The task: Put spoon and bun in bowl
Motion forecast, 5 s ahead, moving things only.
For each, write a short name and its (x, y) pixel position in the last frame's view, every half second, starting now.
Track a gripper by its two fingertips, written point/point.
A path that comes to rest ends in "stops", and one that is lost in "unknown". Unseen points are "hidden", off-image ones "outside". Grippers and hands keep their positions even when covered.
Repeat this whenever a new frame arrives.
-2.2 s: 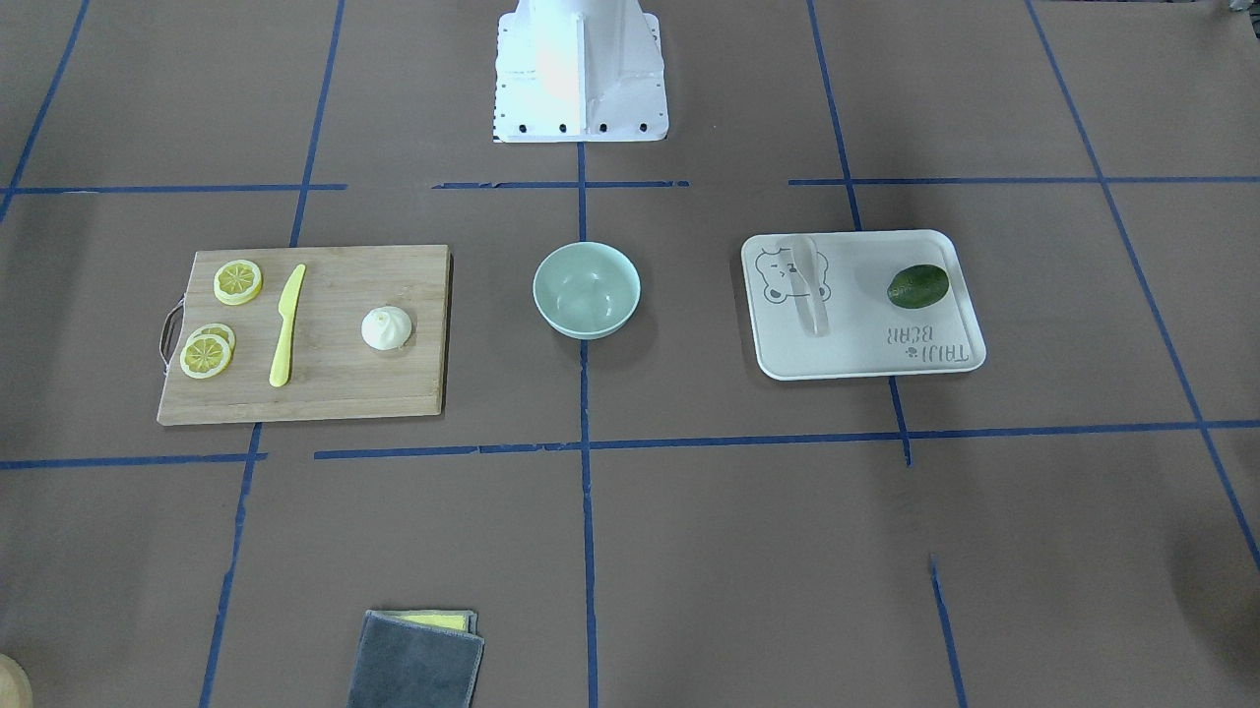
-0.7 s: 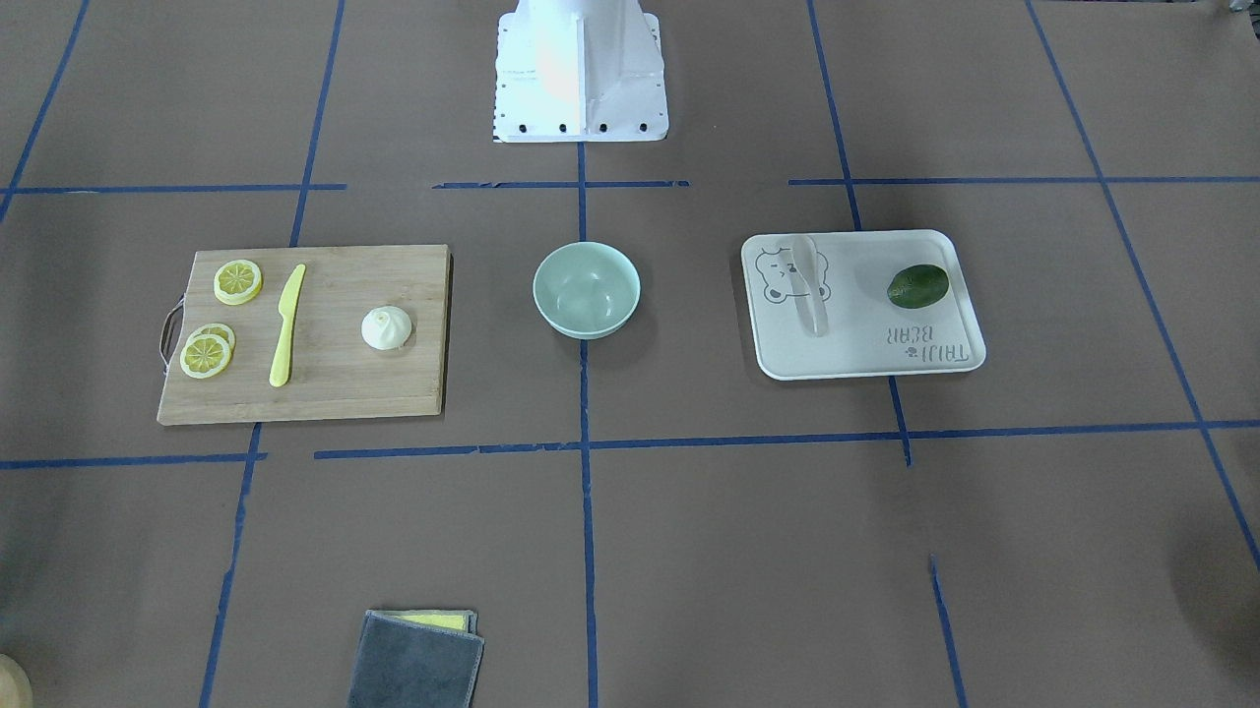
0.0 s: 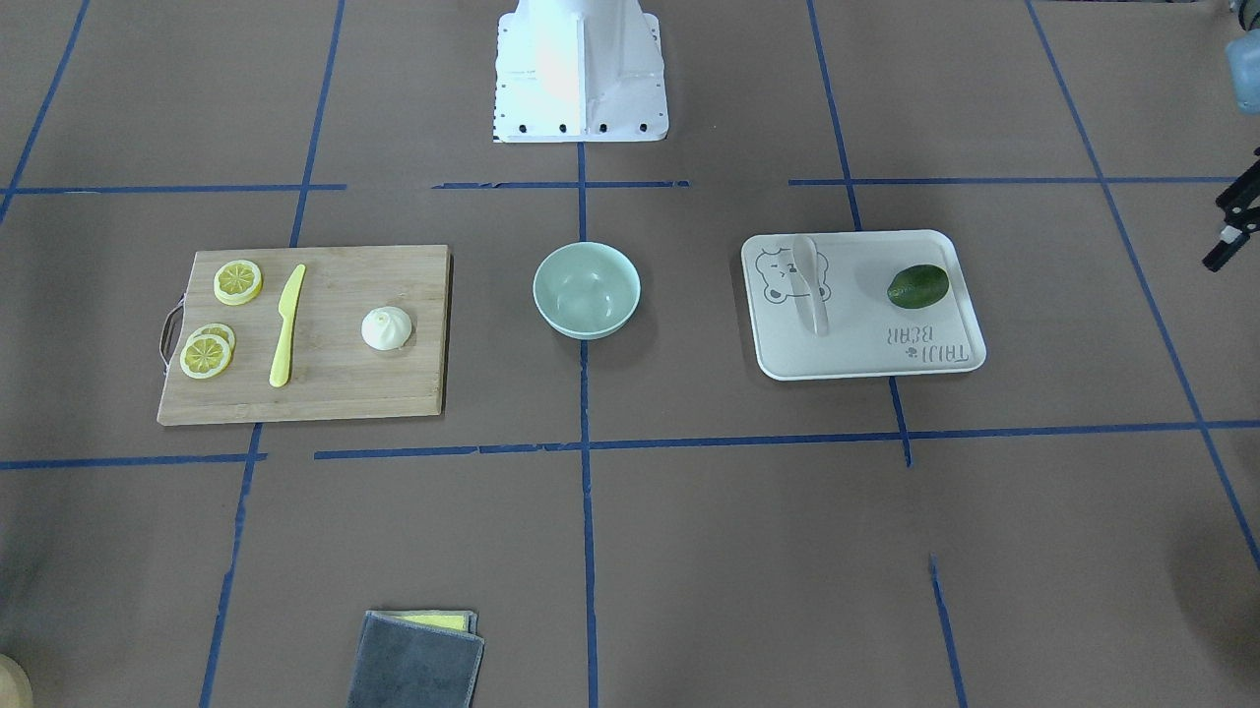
white spoon: (809, 281) (809, 281) (809, 281) (809, 281) (809, 281) (809, 281) (809, 281) (801, 281) (736, 276) (670, 272) (621, 269)
robot's left gripper: (1236, 316)/(1145, 274) (999, 319)/(926, 292) (875, 306)/(811, 300) (838, 311)/(792, 310) (834, 312)/(794, 312) (832, 311)/(795, 312) (831, 313)/(801, 313) (822, 314)/(810, 314) (802, 304)/(790, 304) (718, 304)/(706, 308) (639, 297)/(629, 303)

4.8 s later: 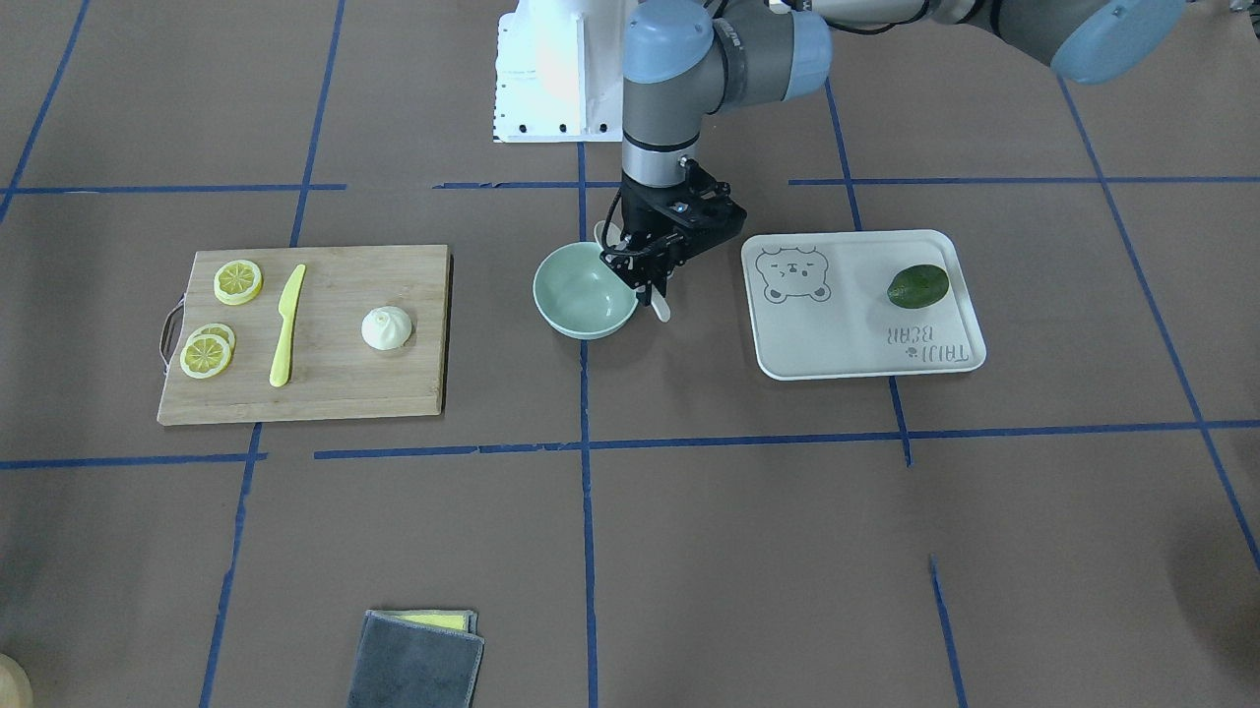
white spoon: (630, 269) (607, 269) (606, 281) (609, 294) (610, 305) stops
robot's left gripper: (658, 298)/(647, 303) (633, 297)/(622, 303) (638, 307)/(627, 313) (649, 309)/(624, 320) (703, 292)/(633, 301) (908, 330)/(822, 312) outside/(1201, 322) outside outside stops
robot's right gripper: outside outside outside outside outside outside outside (56, 257)/outside (248, 279)/(163, 298) (389, 313)/(315, 328) (413, 314)/(347, 328)

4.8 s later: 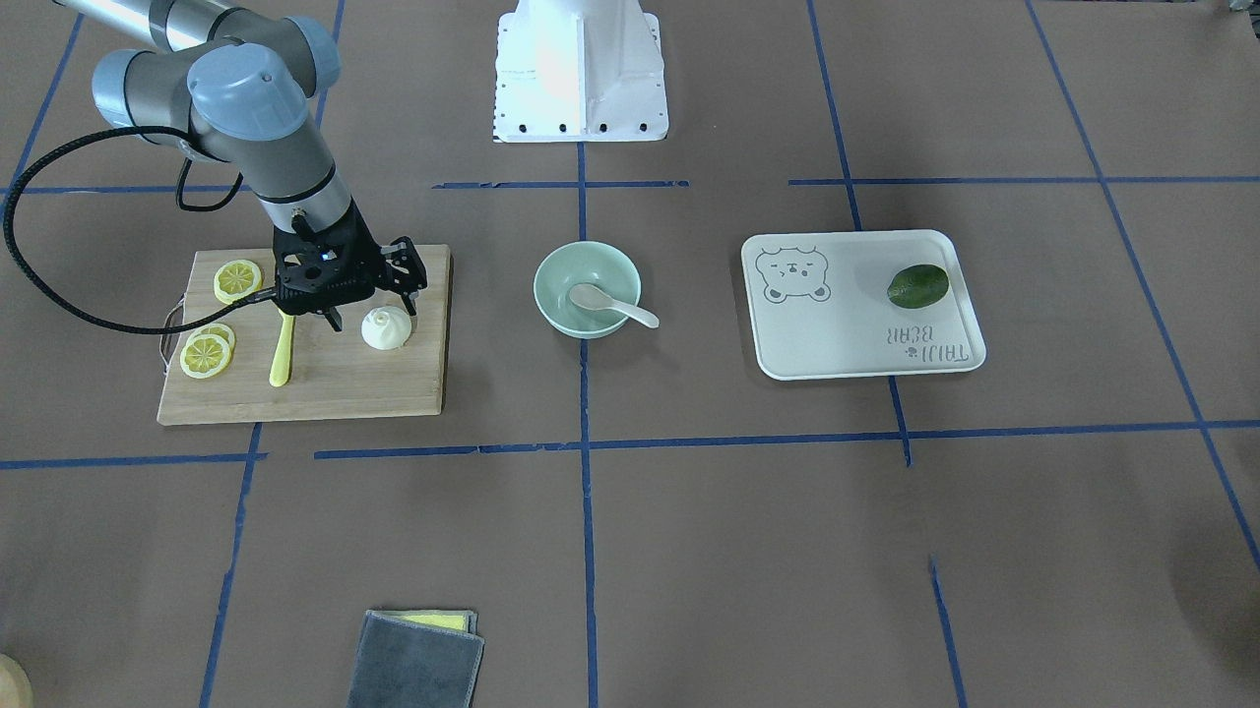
white bun: (386, 328) (386, 328) (406, 324) (463, 310) (521, 296) (567, 288) (585, 290) (576, 292) (568, 294) stops
robot's right gripper: (410, 316)/(342, 330) (415, 317)/(351, 330) (410, 325)/(361, 335) (403, 329)/(389, 332) (501, 299)/(492, 300) (580, 283)/(572, 284) (600, 286)/(574, 288) (622, 276)/(555, 282) (594, 278)/(519, 287) (350, 347)/(258, 371) outside

